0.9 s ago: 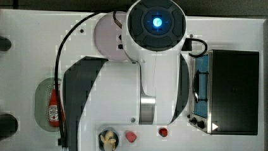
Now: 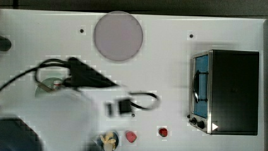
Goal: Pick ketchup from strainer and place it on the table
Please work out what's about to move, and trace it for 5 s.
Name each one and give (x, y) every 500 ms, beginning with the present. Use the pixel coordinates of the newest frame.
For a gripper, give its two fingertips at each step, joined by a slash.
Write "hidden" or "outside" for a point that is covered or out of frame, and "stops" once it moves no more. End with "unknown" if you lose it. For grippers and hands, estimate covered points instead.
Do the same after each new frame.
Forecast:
red ketchup bottle: (57, 105) (57, 105) (57, 105) (57, 105) (57, 105) (56, 102) (55, 101) (51, 93) (85, 75) (157, 74) hidden
gripper: (111, 106)/(83, 87) (70, 106)/(47, 100) (47, 103)/(24, 101) (51, 97)/(29, 96) (63, 111)/(46, 108) (62, 110)/(48, 108) (59, 108)/(46, 106) (52, 105)/(36, 101) (84, 82)/(68, 77) (155, 79)/(142, 71) (164, 91)/(152, 84)

